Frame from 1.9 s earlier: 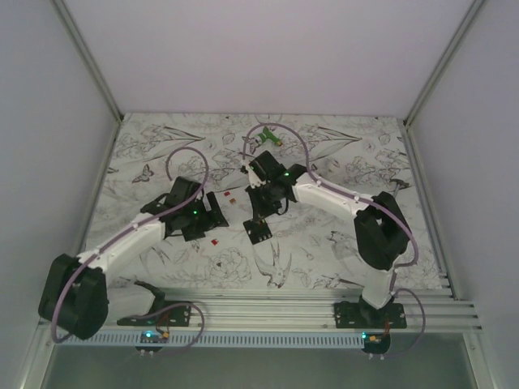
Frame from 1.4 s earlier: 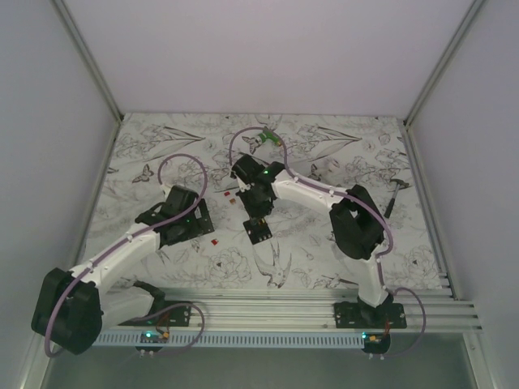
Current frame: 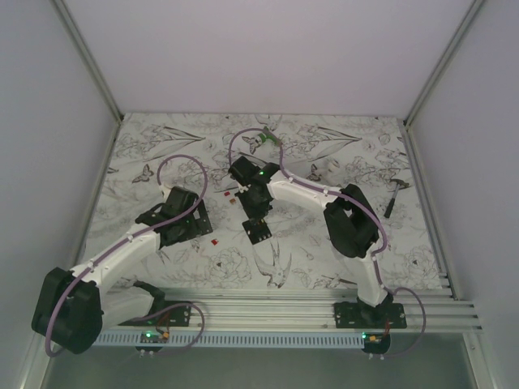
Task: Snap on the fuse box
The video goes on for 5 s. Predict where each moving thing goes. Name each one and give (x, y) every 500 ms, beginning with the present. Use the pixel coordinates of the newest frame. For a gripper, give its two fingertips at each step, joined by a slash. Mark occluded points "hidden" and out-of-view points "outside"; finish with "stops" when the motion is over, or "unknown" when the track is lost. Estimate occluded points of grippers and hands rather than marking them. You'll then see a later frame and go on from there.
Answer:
black fuse box: (257, 230) (256, 230) (256, 229) (256, 229) (260, 230) (264, 231) (268, 232) (272, 233) stops
blue blade fuse: (255, 221) (254, 221) (254, 220) (254, 221) (258, 222) (262, 223) (265, 225) (268, 226) stops
robot's right gripper: (253, 223)/(253, 223) (252, 223)/(252, 223) (251, 221)/(251, 221) (252, 222)/(252, 222) (252, 224)/(252, 224) (262, 226)/(262, 226) (266, 226)/(266, 226) stops

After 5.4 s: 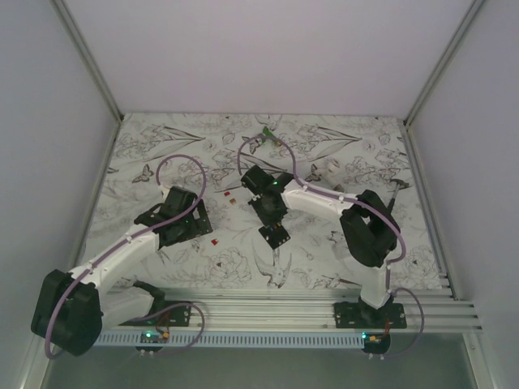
robot's left gripper: (181, 238)/(208, 229) (181, 238)/(208, 229) (181, 238)/(208, 229) (181, 238)/(208, 229) (181, 239)/(208, 230) (185, 237)/(211, 228) (191, 238)/(217, 229) (201, 239)/(224, 232) (208, 236)/(223, 236) (211, 240)/(223, 241) (210, 246)/(224, 247)
robot's right gripper: (271, 228)/(271, 228) (272, 228)/(272, 228) (272, 229)/(272, 229) (272, 229)/(272, 229) (273, 230)/(273, 230) (275, 223)/(275, 223) (271, 214)/(277, 212) (291, 224)/(301, 221) (294, 223)/(315, 218) (298, 223)/(323, 218) (299, 223)/(324, 218)

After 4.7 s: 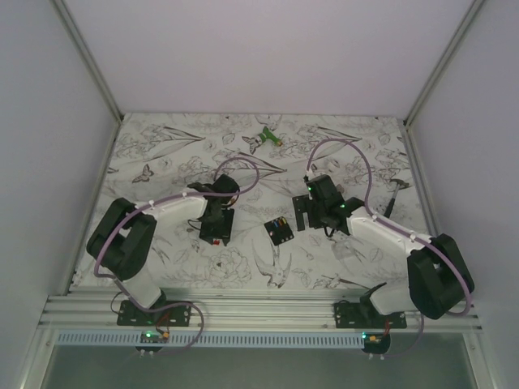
red blade fuse: (216, 241) (217, 241) (217, 241) (219, 241) (224, 241) (243, 221) (255, 217) (264, 213) (266, 212) (267, 210) (270, 210)
robot's left gripper: (213, 243)/(226, 244) (210, 241)/(223, 241) (213, 241)/(223, 241) (216, 243)/(223, 243) (223, 243)/(228, 243) (243, 222)/(247, 219) (258, 215)/(262, 211) (263, 214)/(267, 209) (265, 212)/(268, 207) (267, 212)/(270, 207) (269, 210)/(272, 206)
robot's right gripper: (299, 223)/(324, 218) (299, 223)/(324, 218) (299, 224)/(325, 218) (299, 224)/(325, 218) (295, 224)/(320, 217) (269, 228)/(288, 219) (265, 219)/(277, 213) (269, 211)/(277, 207) (268, 213)/(274, 210) (267, 212)/(272, 210) (270, 209)/(271, 209)

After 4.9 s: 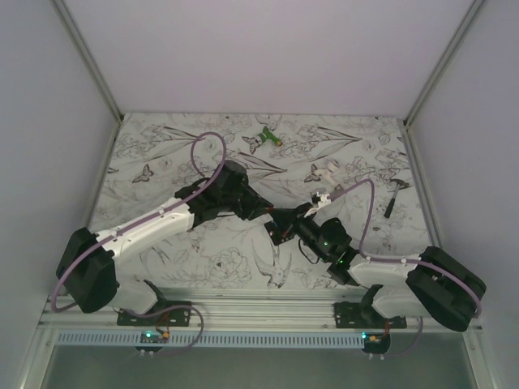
red blade fuse: (270, 210) (269, 212) (282, 221) (289, 227) (296, 239) (299, 248) (299, 251) (299, 251) hidden hidden (297, 251)
robot's left gripper: (269, 210)/(272, 206) (268, 216)/(277, 204) (231, 213)/(248, 196) (202, 225)/(227, 214) (201, 229)/(226, 221) stops
robot's right gripper: (270, 209)/(271, 209) (269, 209)/(269, 209) (282, 219)/(282, 219) (288, 227)/(288, 227) (292, 240)/(292, 240) (295, 254)/(298, 252) (294, 252)/(300, 248) (292, 257)/(304, 250) (286, 260)/(301, 253) (283, 259)/(296, 252) (289, 251)/(299, 244)

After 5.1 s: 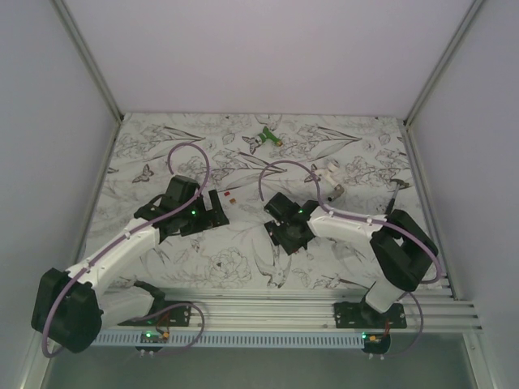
red blade fuse: (297, 251) (297, 250) (297, 248) hidden hidden hidden hidden (259, 211) (267, 228) (270, 233) (270, 234)
robot's left gripper: (202, 229)/(227, 221) (201, 230)/(227, 222) (202, 230)/(227, 222) (216, 230)/(239, 226) (238, 220)/(255, 223) (255, 217)/(263, 221) (262, 216)/(263, 217) (260, 214)/(261, 214) (270, 234)/(270, 234) (271, 239)/(271, 239) (273, 240)/(273, 241)
robot's right gripper: (289, 251)/(299, 244) (291, 251)/(297, 246) (290, 249)/(294, 246) (277, 225)/(281, 224) (265, 213)/(270, 213) (262, 210)/(266, 210) (259, 211)/(263, 211) (262, 211)/(271, 207) (275, 227)/(278, 216) (272, 237)/(272, 229) (271, 236)/(271, 233)

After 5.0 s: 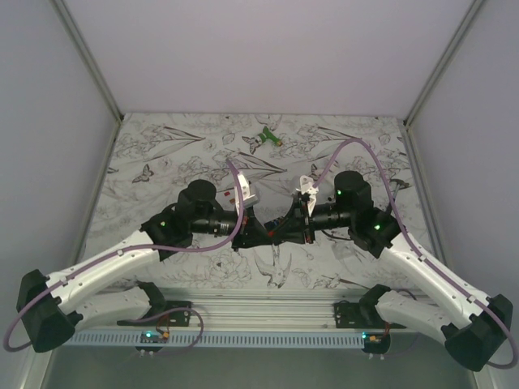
red blade fuse: (270, 234) (271, 233) (282, 224) (285, 223) (283, 223) (282, 223) (281, 223) (279, 223) (278, 223) (280, 225) (281, 227)
robot's left gripper: (273, 240)/(273, 241) (272, 236)/(273, 239) (234, 218)/(251, 229) (202, 216)/(230, 218) (198, 222)/(226, 220) stops
robot's right gripper: (271, 236)/(271, 233) (272, 232)/(272, 232) (281, 222)/(281, 222) (288, 228)/(288, 228) (288, 227)/(288, 227) (288, 228)/(288, 228) (288, 228)/(288, 228) (288, 229)/(288, 229) (286, 229)/(286, 229) (288, 234)/(290, 233) (288, 236)/(293, 233)

